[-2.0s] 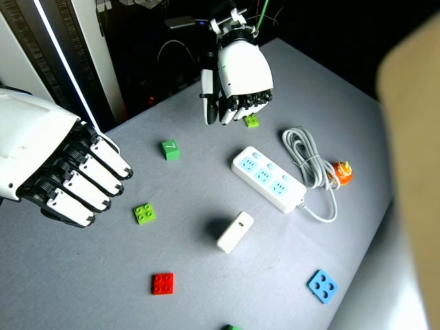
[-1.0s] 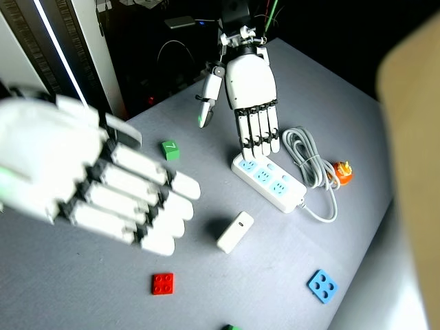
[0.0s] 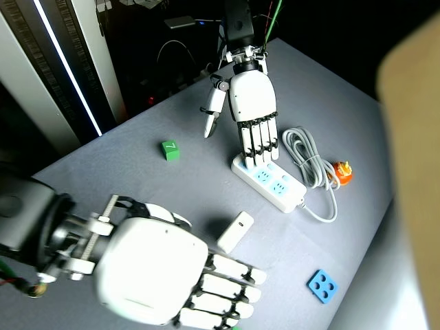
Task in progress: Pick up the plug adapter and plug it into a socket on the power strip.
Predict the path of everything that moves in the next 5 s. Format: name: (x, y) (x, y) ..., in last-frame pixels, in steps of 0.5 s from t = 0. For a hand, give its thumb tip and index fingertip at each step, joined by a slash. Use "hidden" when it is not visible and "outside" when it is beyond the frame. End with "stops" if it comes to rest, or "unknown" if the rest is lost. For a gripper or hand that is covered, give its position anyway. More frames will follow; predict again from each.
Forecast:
white plug adapter: (235, 232) (235, 232) (235, 232) (235, 232) (235, 232) (235, 232) (235, 232) (235, 232) hidden hidden (236, 216)
left robot hand: (190, 226)/(265, 278) (206, 222)/(274, 264) (223, 218)/(283, 250) (226, 217)/(285, 249) (222, 221)/(278, 253) (224, 219)/(279, 249) (225, 219)/(279, 250) (228, 221)/(269, 246) (226, 220)/(263, 238) (224, 218)/(256, 231) (231, 206)/(259, 219)

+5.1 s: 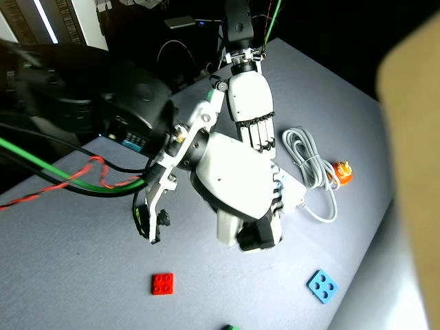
white plug adapter: (236, 216) (254, 191) (275, 192) (286, 192) (285, 184) stops
left robot hand: (234, 203)/(261, 216) (249, 178)/(277, 193) (270, 179)/(299, 194) (280, 179)/(308, 194) (279, 173)/(307, 185) stops

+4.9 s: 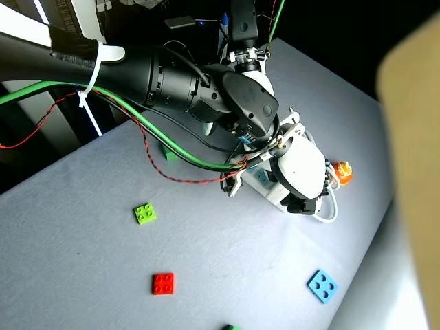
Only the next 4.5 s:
left robot hand: (279, 173)/(306, 186) (279, 173)/(305, 186) (278, 174)/(305, 187) (275, 174)/(308, 189) (266, 173)/(305, 187) (247, 170)/(294, 181) (228, 167)/(283, 176) (193, 156)/(241, 160) (147, 137)/(178, 139) (120, 126)/(141, 126)
right robot hand: (206, 135)/(250, 167) (206, 135)/(250, 167) (206, 135)/(250, 167) (207, 135)/(250, 167) (206, 133)/(248, 166) (205, 129)/(245, 163) (203, 125)/(241, 159) (212, 122)/(244, 146) (230, 121)/(251, 127) (240, 120)/(256, 115)

